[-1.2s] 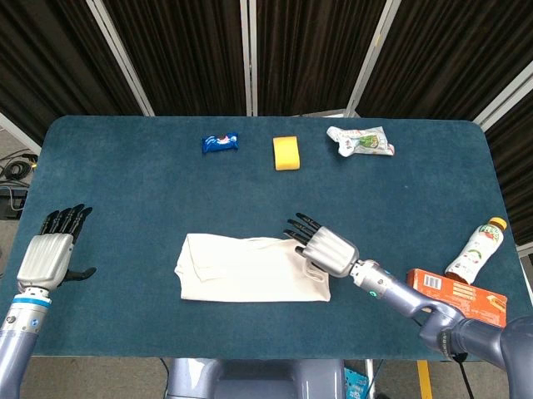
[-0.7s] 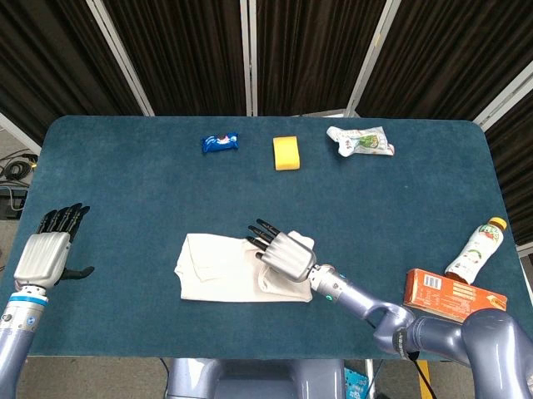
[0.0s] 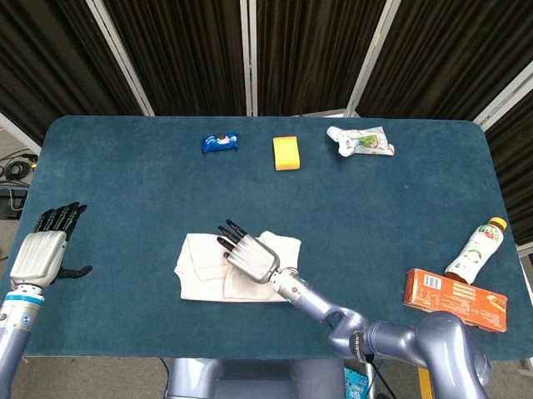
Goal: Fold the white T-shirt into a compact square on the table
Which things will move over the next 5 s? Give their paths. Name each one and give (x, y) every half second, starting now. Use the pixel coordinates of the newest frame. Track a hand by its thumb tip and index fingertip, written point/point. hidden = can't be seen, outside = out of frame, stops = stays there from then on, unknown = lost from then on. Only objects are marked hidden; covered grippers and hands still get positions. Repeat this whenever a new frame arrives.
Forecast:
right robot hand: (225, 254)/(217, 239) (209, 253)/(202, 238) (196, 254)/(189, 240) (186, 255)/(179, 240) (180, 253)/(174, 238) (197, 241)/(188, 227) (228, 233)/(223, 219) (222, 238)/(215, 220) (211, 243)/(203, 225) (201, 239)/(193, 221) (194, 231)/(185, 214)

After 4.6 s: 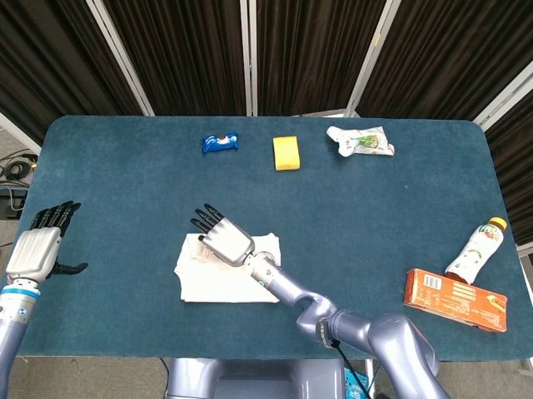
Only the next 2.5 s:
left robot hand: (87, 264)/(80, 204) (86, 264)/(78, 204) (87, 265)/(79, 205) (88, 266)/(81, 205) (89, 265)/(79, 204) (80, 278)/(68, 216)
right robot hand: (199, 238)/(191, 220) (193, 229)/(183, 213) (200, 214)/(187, 193) (255, 207)/(232, 171) (334, 220)/(316, 167) (416, 265)/(419, 206)

